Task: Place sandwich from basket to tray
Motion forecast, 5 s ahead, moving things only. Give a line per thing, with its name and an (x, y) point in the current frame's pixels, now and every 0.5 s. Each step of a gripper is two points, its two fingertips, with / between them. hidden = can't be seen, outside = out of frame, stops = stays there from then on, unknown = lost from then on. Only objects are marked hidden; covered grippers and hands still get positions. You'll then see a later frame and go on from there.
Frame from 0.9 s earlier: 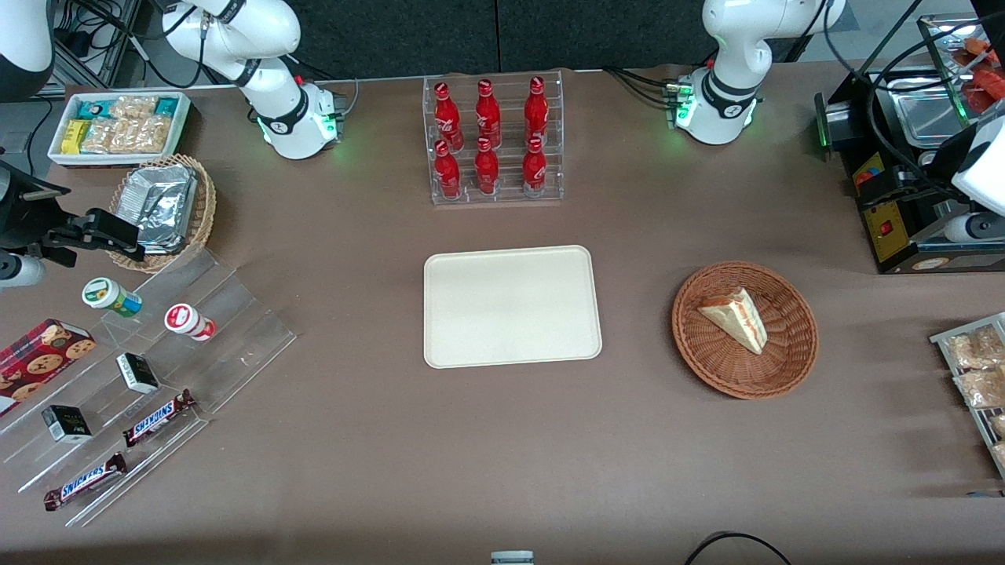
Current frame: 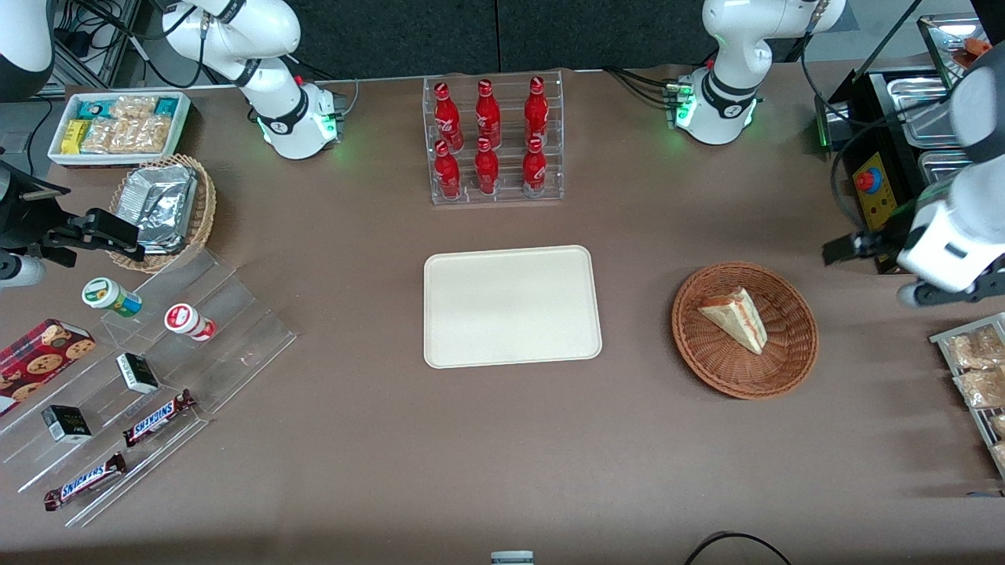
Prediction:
triangular sandwich: (736, 319) (736, 319) (736, 319) (736, 321) (736, 322) (711, 311) (649, 302) (554, 298) (526, 292) (510, 287) (509, 286)
gripper: (829, 257)/(887, 247) (775, 311)/(816, 287) (737, 326)/(769, 301) (722, 325)/(753, 301) (725, 320)/(742, 307) (734, 307)/(743, 300) (644, 281)/(652, 278) (545, 280)/(553, 280) (519, 280)/(526, 280) (506, 272)/(514, 272) (493, 275)/(527, 276)

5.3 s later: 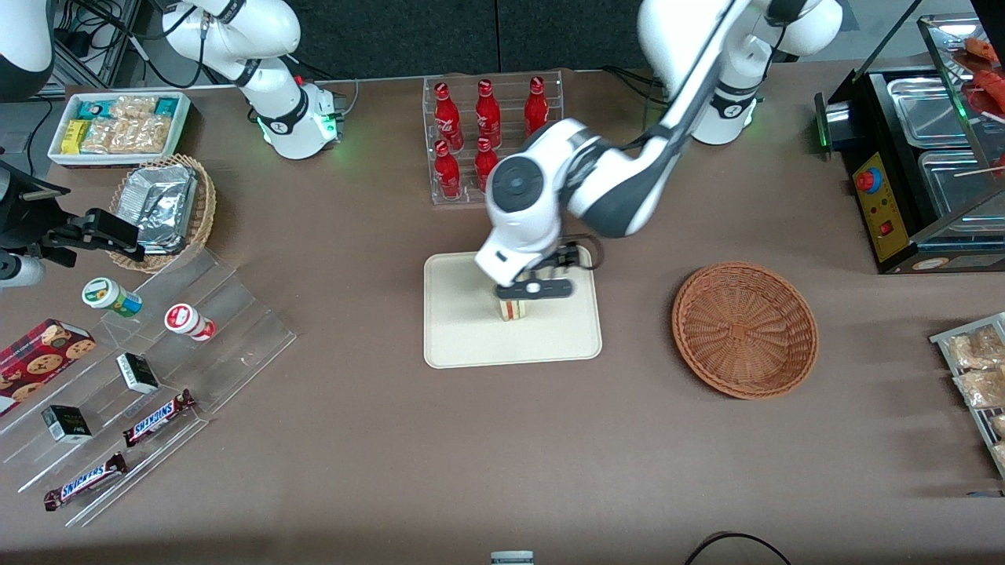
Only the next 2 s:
gripper: (517, 272)/(563, 269) (629, 267)/(683, 255) (769, 234)/(831, 223) (842, 214)/(905, 208) (859, 206)/(924, 201)

